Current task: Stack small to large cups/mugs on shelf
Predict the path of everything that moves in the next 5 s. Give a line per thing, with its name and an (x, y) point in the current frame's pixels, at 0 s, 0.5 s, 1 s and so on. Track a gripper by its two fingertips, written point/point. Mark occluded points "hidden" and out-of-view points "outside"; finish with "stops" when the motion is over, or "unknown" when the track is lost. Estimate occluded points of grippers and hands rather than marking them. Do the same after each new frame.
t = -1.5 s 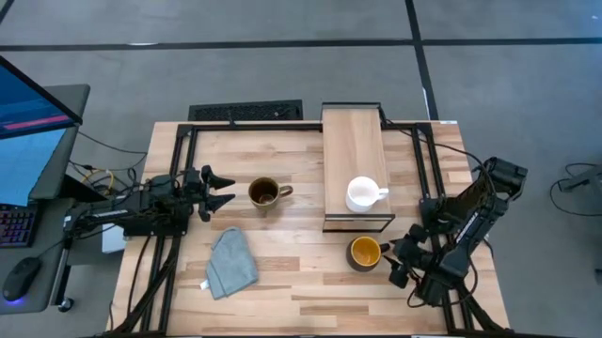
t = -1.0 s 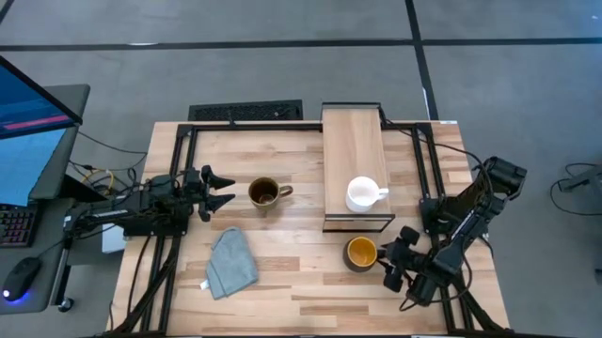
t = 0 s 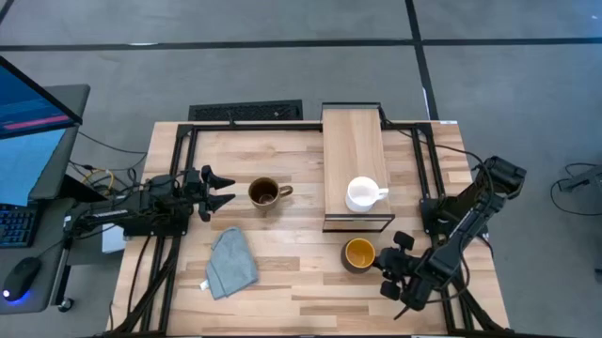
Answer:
black mug with yellow interior: (358, 255) (359, 257) (359, 258) (362, 258) (363, 238) (357, 193) (363, 147) (366, 124) (365, 116) (363, 122) (362, 131)
robot's right gripper: (374, 266)/(376, 259) (375, 265)/(376, 261) (377, 266)/(379, 262) (382, 265)/(383, 260) (386, 244)/(387, 239) (379, 200)/(381, 195) (385, 155)/(388, 150) (387, 134)/(389, 130) (384, 128)/(386, 124) (374, 128)/(376, 124) (379, 142)/(380, 139)

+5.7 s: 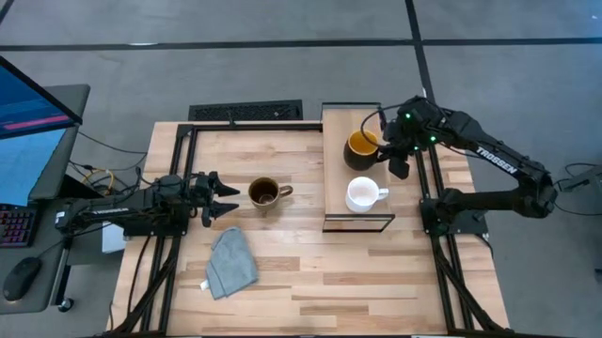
black mug with yellow interior: (362, 150) (361, 154) (356, 157) (359, 159) (358, 159) stops
robot's left gripper: (241, 193)/(239, 205) (241, 192)/(239, 205) (241, 192)/(240, 205) (240, 191)/(240, 204) (240, 191)/(240, 204) (240, 191)/(240, 204) (240, 191)/(240, 204) (240, 191)/(240, 204) (240, 191)/(240, 204) (240, 188)/(240, 201) (237, 178)/(240, 190)
robot's right gripper: (379, 157)/(380, 153) (379, 159)/(379, 155) (373, 162)/(373, 159) (378, 158)/(380, 148) (382, 162)/(383, 151) (379, 163)/(380, 153) (382, 168)/(383, 158) (390, 152)/(392, 143) (386, 129)/(388, 121) (377, 156)/(377, 146) (371, 180)/(369, 171)

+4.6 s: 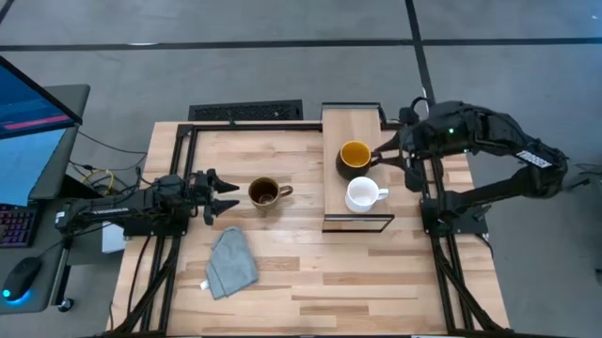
robot's left gripper: (240, 188)/(240, 201) (236, 176)/(240, 187) (237, 177)/(239, 189) (238, 181)/(239, 193) stops
robot's right gripper: (376, 161)/(375, 151) (370, 185)/(368, 175) (383, 211)/(381, 204) (393, 246)/(392, 239) (402, 241)/(400, 235) (402, 222)/(401, 217) (397, 198)/(397, 196) (394, 191)/(394, 191) (395, 183)/(395, 182) (399, 172)/(399, 171) (412, 154)/(412, 154)

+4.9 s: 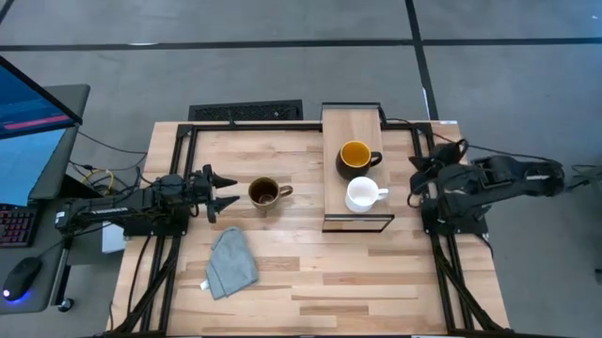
robot's left gripper: (238, 182)/(240, 196) (238, 182)/(240, 196) (238, 179)/(240, 194) (238, 179)/(240, 195) (239, 182)/(240, 197) (239, 182)/(240, 197) (239, 183)/(240, 198) (238, 180)/(240, 195) (234, 170)/(239, 184) (235, 171)/(239, 183) (242, 177)/(246, 188)
robot's right gripper: (409, 159)/(409, 158) (407, 143)/(408, 142) (409, 146)/(409, 145) (410, 142)/(410, 142) (416, 133)/(417, 133) (409, 136)/(409, 135) stops

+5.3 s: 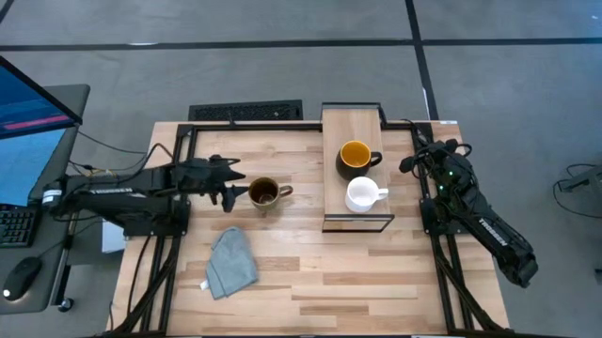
olive brown mug: (266, 193) (266, 193) (265, 193) (265, 193) (266, 192) (268, 191) (269, 191) (271, 188) (278, 172) (281, 142) (295, 128)
robot's left gripper: (246, 176)/(251, 186) (251, 175)/(257, 185) (254, 177)/(260, 186) (252, 179)/(259, 188) (258, 177)/(263, 183) (263, 178)/(264, 178) (264, 178)/(265, 179) (264, 177)/(265, 178) (272, 159)/(273, 160) (269, 125)/(269, 126) (286, 109)/(287, 111)

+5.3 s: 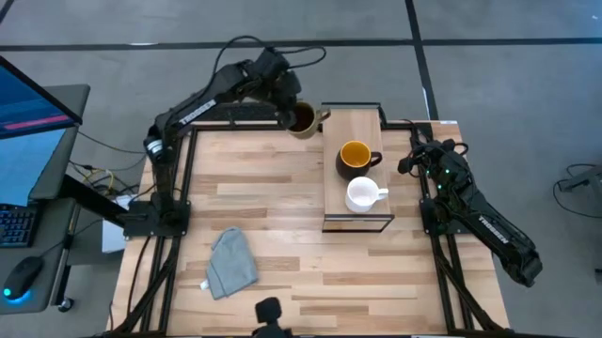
olive brown mug: (304, 120) (316, 113) (323, 120) (325, 120) (326, 123) (327, 126) stops
robot's left gripper: (297, 104)/(298, 106) (311, 97)/(312, 98) (319, 103)/(319, 104) (321, 104)/(322, 106) (323, 108)/(323, 109) (325, 112)/(325, 113) (324, 111)/(325, 113) (326, 108)/(327, 111) (327, 113)/(327, 116) stops

